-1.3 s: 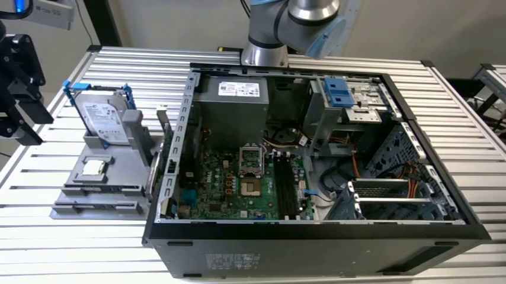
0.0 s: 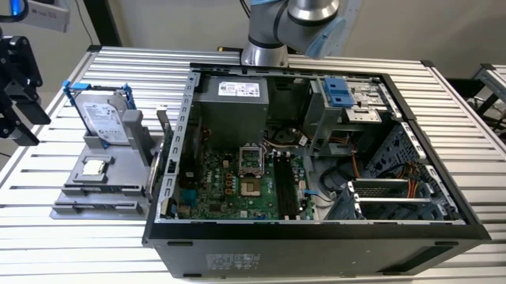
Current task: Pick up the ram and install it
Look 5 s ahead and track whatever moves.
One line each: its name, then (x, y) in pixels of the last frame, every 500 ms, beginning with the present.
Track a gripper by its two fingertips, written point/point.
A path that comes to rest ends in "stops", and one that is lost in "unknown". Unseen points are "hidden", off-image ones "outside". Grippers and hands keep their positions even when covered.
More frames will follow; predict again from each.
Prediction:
gripper: (45, 102)/(16, 153) (45, 102)/(16, 153) (45, 102)/(15, 153) (46, 103)/(18, 154) (49, 105)/(20, 155) (49, 105)/(20, 156) (49, 106)/(20, 156) (51, 109)/(23, 159) (53, 112)/(26, 161) (55, 114)/(28, 164) (57, 117)/(30, 166)

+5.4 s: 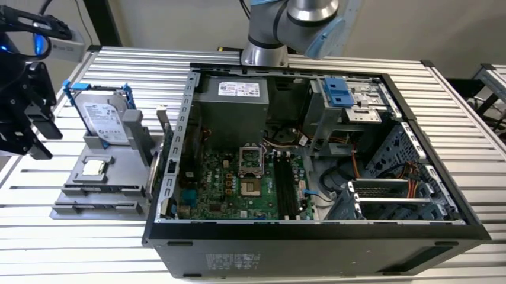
gripper: (58, 118)/(32, 168) (60, 121)/(35, 170) (62, 124)/(37, 173) (64, 127)/(39, 175) (65, 129)/(41, 177) (67, 131)/(43, 179) (68, 133)/(45, 181) (69, 135)/(46, 183) (71, 138)/(48, 185) (72, 140)/(50, 187) (74, 143)/(52, 190)

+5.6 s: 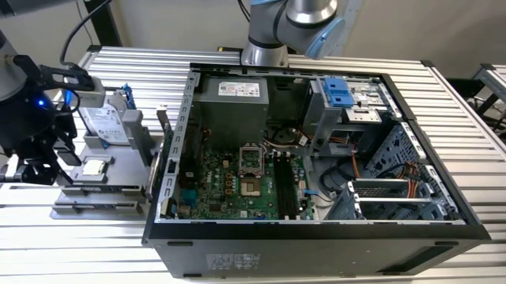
gripper: (77, 147)/(56, 194) (78, 151)/(58, 197) (80, 154)/(59, 201) (81, 158)/(61, 205) (83, 162)/(63, 208) (84, 165)/(65, 211) (86, 168)/(67, 214) (87, 170)/(69, 216) (89, 173)/(71, 219) (91, 176)/(73, 221) (92, 178)/(75, 223)

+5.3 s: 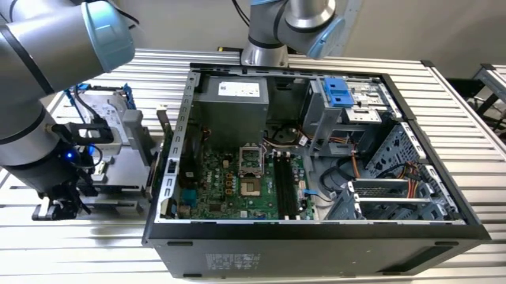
gripper: (93, 179)/(75, 224) (94, 180)/(76, 225) (94, 180)/(76, 225) (94, 179)/(76, 224) (94, 179)/(77, 224) (94, 179)/(77, 224) (94, 179)/(77, 224) (93, 179)/(77, 224) (91, 191)/(83, 214) (89, 203)/(89, 203) (89, 203)/(89, 203)

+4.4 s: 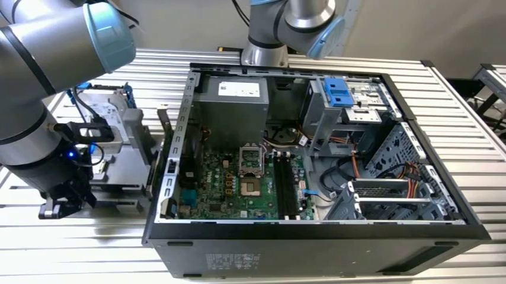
gray RAM stick: (96, 205) (97, 205) (97, 204) (95, 202) (94, 201) (92, 198) (88, 192) (83, 186) (79, 180) (75, 174) (72, 170)
gripper: (89, 203)/(89, 203) (89, 203)/(89, 203) (89, 203)/(89, 203) (88, 203)/(88, 203) (86, 201)/(86, 201) (84, 198)/(84, 198) (79, 192)/(79, 192) (73, 184)/(73, 184) (67, 177)/(67, 177) (63, 173)/(63, 173) (60, 169)/(60, 169)

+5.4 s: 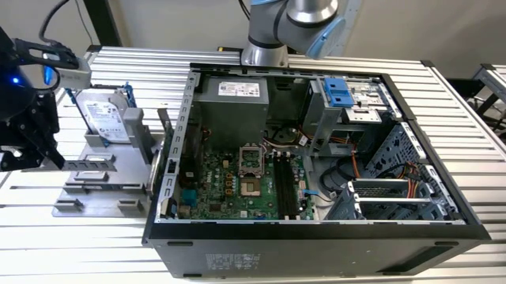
gray RAM stick: (69, 166) (64, 159) (57, 150) (51, 141) (44, 132) (43, 131) (50, 130) (61, 131) (79, 131) (96, 131) (107, 131)
gripper: (57, 165)/(57, 165) (51, 158)/(51, 158) (43, 149)/(43, 149) (35, 139)/(35, 139) (28, 131)/(28, 131) (27, 129)/(27, 129) (31, 129)/(31, 129) (48, 129)/(48, 129) (65, 129)/(65, 129) (84, 130)/(84, 130) (103, 130)/(103, 130)

